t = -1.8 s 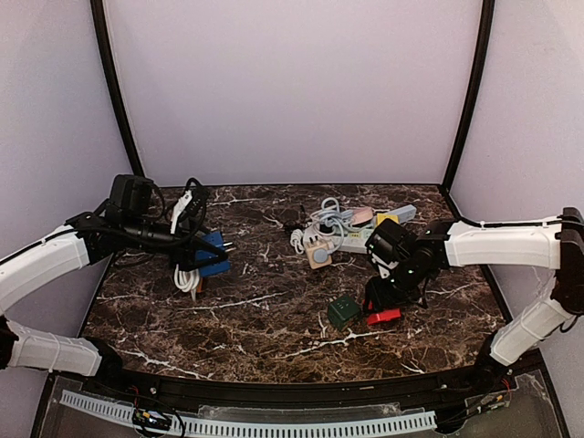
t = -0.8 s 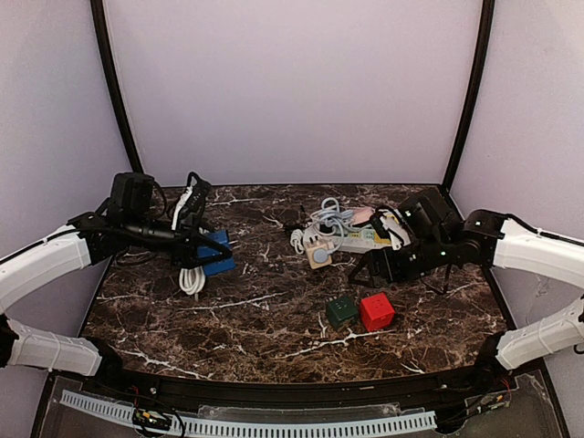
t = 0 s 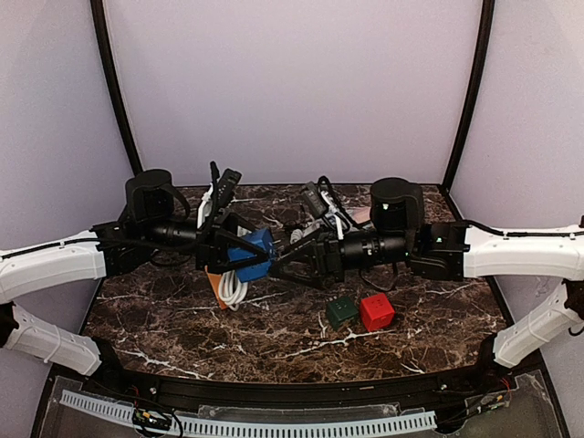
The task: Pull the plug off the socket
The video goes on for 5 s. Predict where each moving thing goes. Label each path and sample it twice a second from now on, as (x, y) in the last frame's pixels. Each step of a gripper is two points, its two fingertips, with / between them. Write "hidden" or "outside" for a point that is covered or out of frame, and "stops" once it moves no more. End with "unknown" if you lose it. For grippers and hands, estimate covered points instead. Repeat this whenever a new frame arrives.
blue cube socket: (252, 255) (253, 255) (253, 255) (269, 256) (280, 250) (278, 254) (279, 253) (280, 250) (283, 255) (281, 257) (276, 255)
white plug with coiled cord: (234, 276) (234, 276) (234, 276) (254, 281) (264, 274) (262, 278) (263, 282) (262, 287) (259, 294) (257, 300) (259, 303)
orange power strip: (215, 285) (215, 285) (215, 285) (220, 290) (225, 285) (226, 287) (227, 290) (225, 291) stops
left gripper: (268, 258)/(260, 235) (268, 257)/(260, 235) (269, 256)/(260, 235) (263, 260)/(258, 226) (255, 273)/(251, 236) (260, 279)/(257, 250) (266, 279)/(261, 257) (268, 273)/(263, 259) (267, 276)/(262, 264) (264, 281)/(259, 269) (260, 281)/(255, 271)
right gripper: (272, 270)/(278, 253) (260, 271)/(272, 251) (257, 271)/(270, 251) (269, 270)/(277, 250) (281, 263)/(288, 242) (281, 266)/(288, 245) (281, 265)/(288, 244) (281, 259)/(288, 240) (276, 258)/(286, 241) (270, 266)/(283, 247) (269, 272)/(281, 250)

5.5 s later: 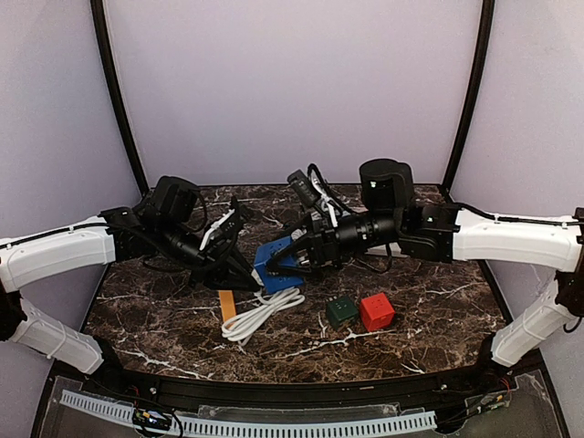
left gripper: (260, 287)/(255, 276) (260, 287)/(255, 276) (260, 287)/(255, 276) (262, 289)/(258, 277) (265, 282)/(260, 271) (264, 281)/(259, 270) (262, 283)/(257, 272) (261, 279)/(257, 268) stops
right gripper: (266, 267)/(277, 248) (266, 270)/(278, 250) (266, 269)/(278, 250) (268, 269)/(280, 249) (267, 261)/(279, 243) (267, 258)/(280, 241) (269, 262)/(281, 244) (266, 258)/(278, 240) (264, 253)/(277, 238) (267, 257)/(279, 240) (268, 258)/(280, 240)

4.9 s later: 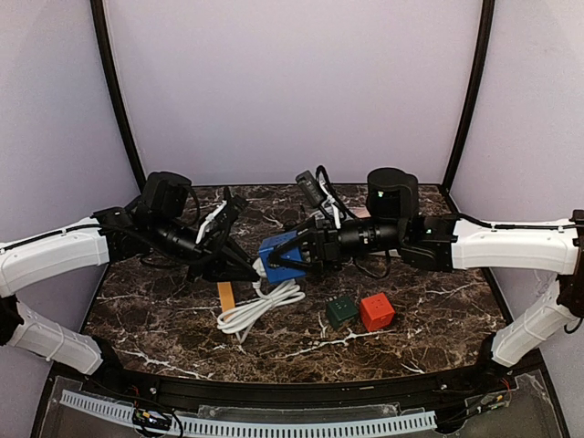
left gripper: (260, 278)/(255, 267) (260, 272)/(256, 261) (262, 269)/(257, 259) (261, 272)/(259, 257) (260, 280)/(262, 254) (268, 290)/(266, 262) (270, 286)/(266, 265) (272, 282)/(266, 267) (271, 285)/(266, 269) (272, 280)/(266, 266) (273, 277)/(268, 263)

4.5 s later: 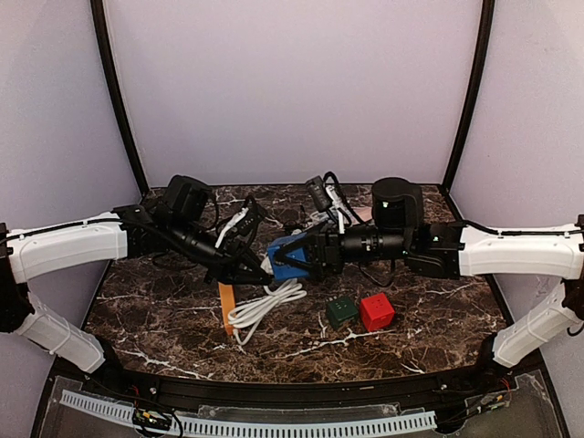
blue cube socket: (290, 257) (291, 255) (300, 258) (300, 265) (297, 282) (304, 306) (311, 326) stops
white plug with coiled cord: (266, 301) (266, 299) (265, 300) (257, 291) (239, 260) (227, 251) (217, 245) (218, 245) (220, 245) (234, 282) (248, 314)
orange power strip: (227, 306) (227, 305) (227, 306) (227, 303) (227, 291) (213, 280) (202, 271) (201, 271) (201, 271) (200, 275) (198, 276)
left gripper: (272, 280)/(266, 266) (273, 277)/(268, 263) (269, 279)/(265, 266) (262, 270)/(257, 258) (239, 239)/(235, 230) (229, 231)/(224, 223) (220, 224)/(215, 216) (221, 224)/(216, 216) (223, 225)/(219, 217) (241, 267)/(236, 258) (254, 312)/(249, 302)
right gripper: (275, 255)/(287, 240) (276, 252)/(288, 238) (285, 256)/(297, 240) (285, 266)/(297, 248) (281, 285)/(295, 267) (290, 310)/(311, 296) (298, 332)/(325, 322) (300, 335)/(328, 324) (294, 331)/(333, 323) (312, 281)/(327, 269) (332, 257)/(339, 246)

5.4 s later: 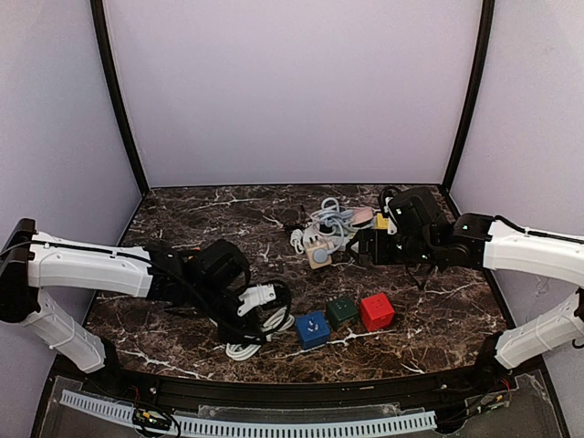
beige cube socket with round plug: (318, 254) (318, 254) (318, 254) (318, 254) (318, 254) (318, 254) (318, 252) (314, 256) (300, 272) (281, 283) (267, 292)
yellow cube socket: (387, 226) (387, 226) hidden (387, 226) (387, 226) (387, 226) (387, 226) (377, 227) (349, 229) (326, 230) (311, 233)
pink socket: (361, 216) (361, 216) (361, 216) hidden (361, 216) (361, 216) (361, 216) (352, 219) (324, 225) (299, 232) (284, 236)
light blue power strip: hidden hidden hidden (395, 217) (395, 217) (395, 217) (395, 217) (387, 217) (365, 216) (339, 217) (323, 220)
white power strip: (367, 241) (367, 241) (367, 241) hidden hidden hidden hidden hidden (324, 251) (309, 254) (297, 257)
tangle of white and grey cords: (321, 225) (321, 225) (321, 225) (321, 225) (321, 225) (321, 225) (320, 224) (313, 227) (294, 242) (273, 253) (258, 262)
left gripper: (261, 344)/(255, 335) (263, 355)/(275, 348) (248, 273)/(271, 262) (230, 257)/(249, 243) (223, 250)/(240, 236) (223, 250)/(240, 236) (223, 250)/(240, 236) (228, 252)/(245, 240) (244, 259)/(259, 249) (253, 266)/(267, 256) (249, 263)/(261, 253)
right gripper: (347, 249)/(354, 238) (345, 250)/(352, 239) (338, 249)/(345, 238) (320, 255)/(328, 241) (312, 256)/(321, 242) (311, 255)/(320, 242) (310, 254)/(320, 241) (308, 258)/(317, 244) (300, 274)/(309, 260) (283, 284)/(292, 270) (268, 293)/(278, 278)

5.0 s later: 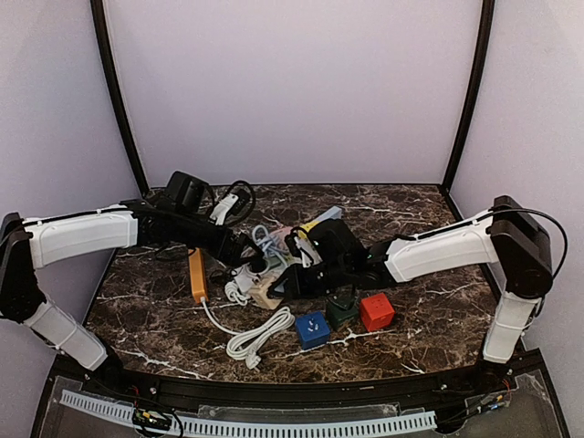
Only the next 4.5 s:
beige cube socket with round plug: (266, 292) (271, 288) (272, 289) (275, 291) (277, 291) (277, 294) (278, 295) (277, 295) stops
left gripper: (249, 263)/(262, 253) (245, 274)/(255, 265) (263, 286)/(262, 273) (272, 288)/(267, 277) (275, 289)/(268, 277) (274, 292)/(268, 280) stops
right gripper: (268, 294)/(277, 278) (272, 287)/(282, 274) (272, 287)/(282, 274) (275, 288)/(285, 275) (278, 288)/(287, 275) (286, 290)/(292, 278) (279, 283)/(286, 273) (271, 273)/(279, 262) (271, 286)/(280, 273) (271, 290)/(280, 276)

